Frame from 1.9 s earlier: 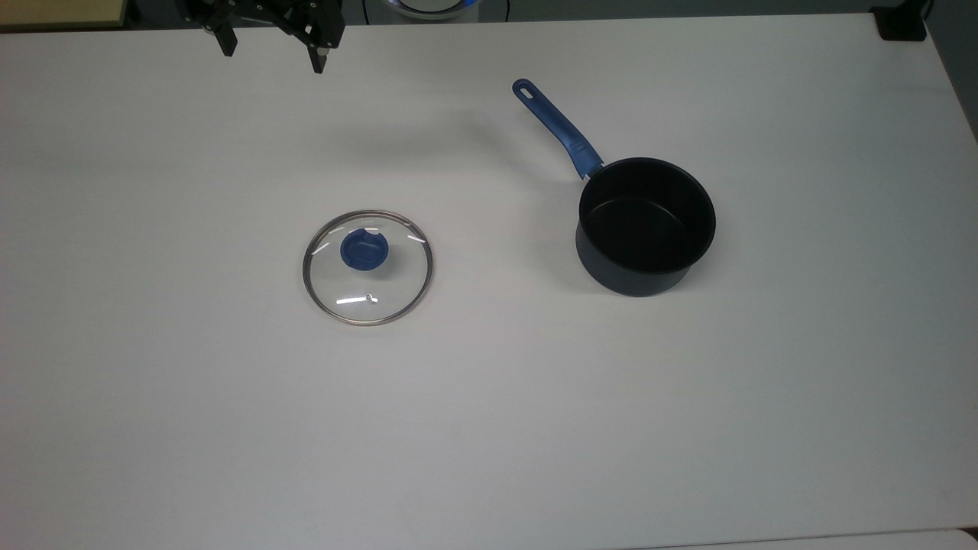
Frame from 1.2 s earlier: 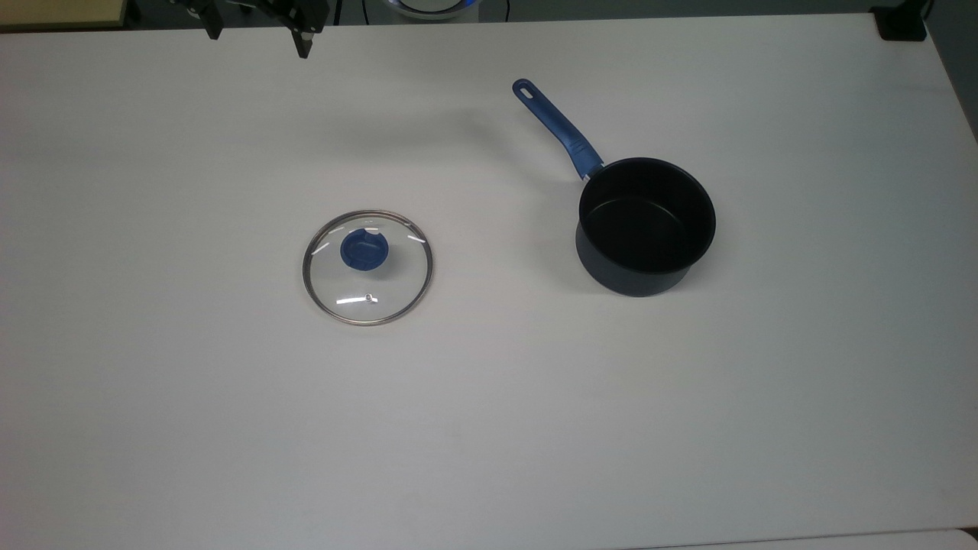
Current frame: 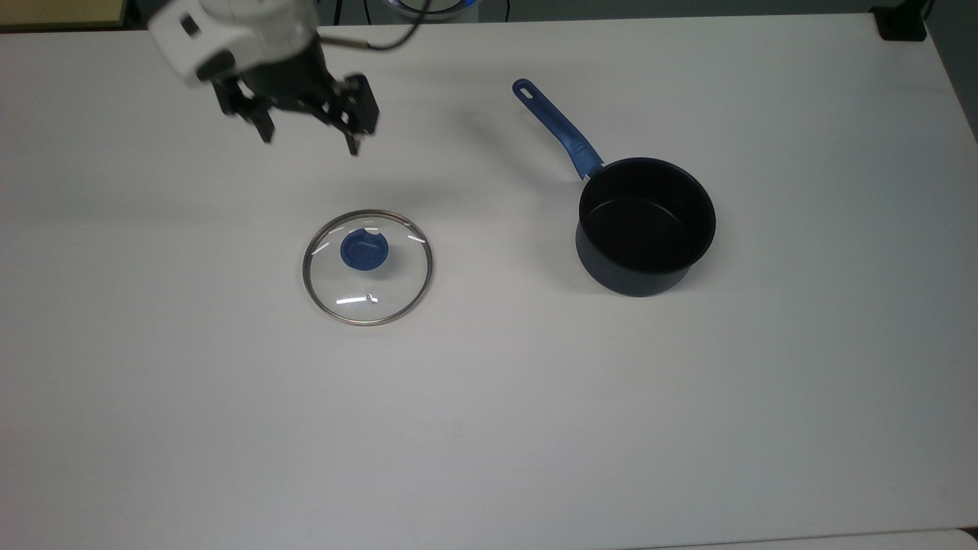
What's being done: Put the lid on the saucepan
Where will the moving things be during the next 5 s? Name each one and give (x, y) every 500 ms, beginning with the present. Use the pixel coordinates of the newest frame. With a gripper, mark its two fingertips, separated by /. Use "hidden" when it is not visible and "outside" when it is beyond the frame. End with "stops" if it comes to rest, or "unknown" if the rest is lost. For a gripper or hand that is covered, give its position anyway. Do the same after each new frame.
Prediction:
glass lid with blue knob: (367, 266) (367, 266) (367, 266) (366, 265) (365, 264) (365, 264) (365, 264) (365, 264) (365, 264) (363, 261) (348, 219)
gripper: (274, 135)/(352, 146) (326, 201)/(399, 207) (342, 246)/(410, 252) (348, 250)/(414, 256) (336, 248)/(402, 254) (328, 246)/(395, 254) (334, 248)/(392, 254) (339, 248)/(388, 254) (341, 249)/(387, 254) (339, 245)/(386, 250) (321, 203)/(371, 208)

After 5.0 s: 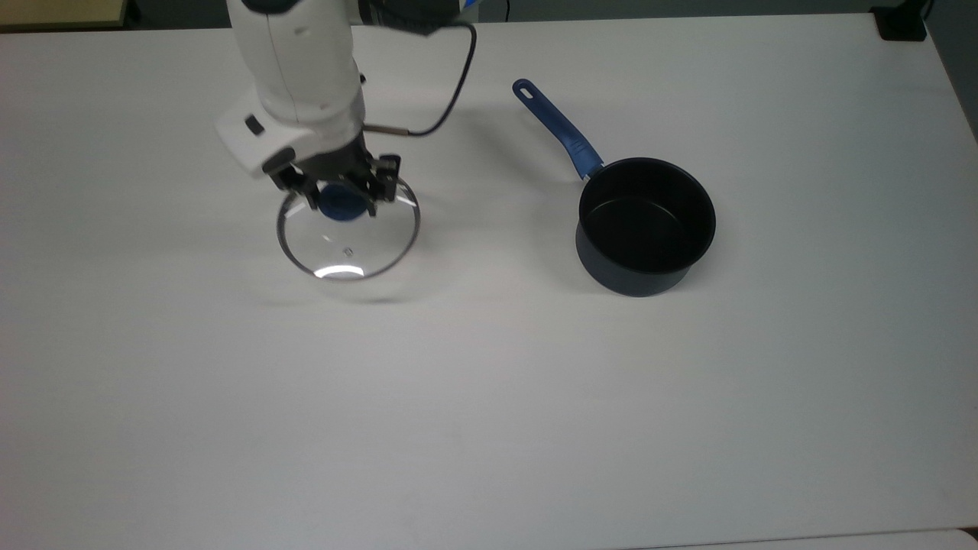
glass lid with blue knob: (348, 218) (346, 187) (440, 197) (548, 190) (614, 193) (644, 202) (664, 209) (669, 213) (663, 217) (652, 215) (646, 214)
gripper: (320, 202)/(371, 208) (311, 165)/(364, 172) (415, 178)/(468, 184) (535, 175)/(586, 177) (599, 174)/(650, 173) (626, 186)/(677, 184) (653, 194)/(702, 192) (655, 195)/(705, 192) (647, 200)/(696, 198) (636, 200)/(685, 196) (633, 198)/(681, 194)

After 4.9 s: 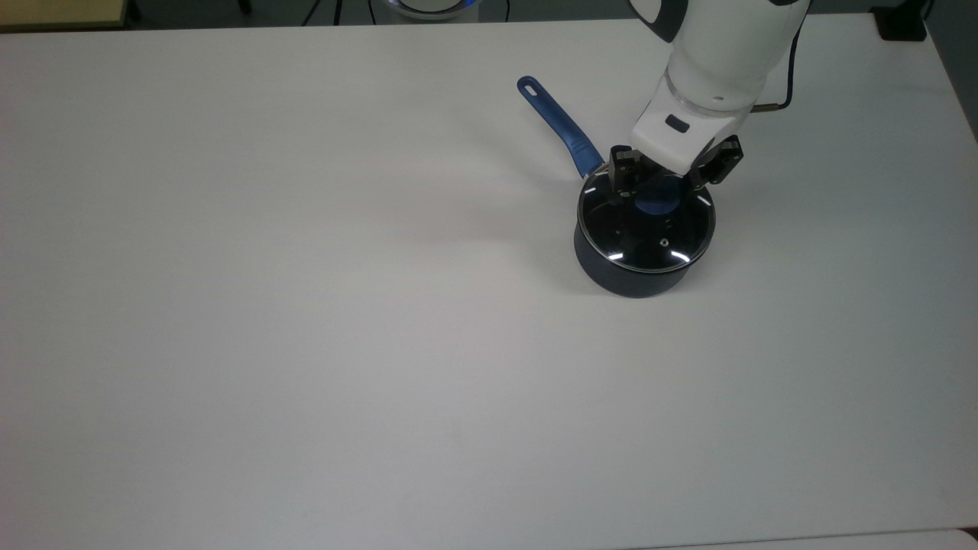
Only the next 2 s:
gripper: (633, 198)/(681, 194) (632, 198)/(681, 194) (620, 195)/(690, 189) (581, 120)/(658, 116) (433, 101)/(514, 102)

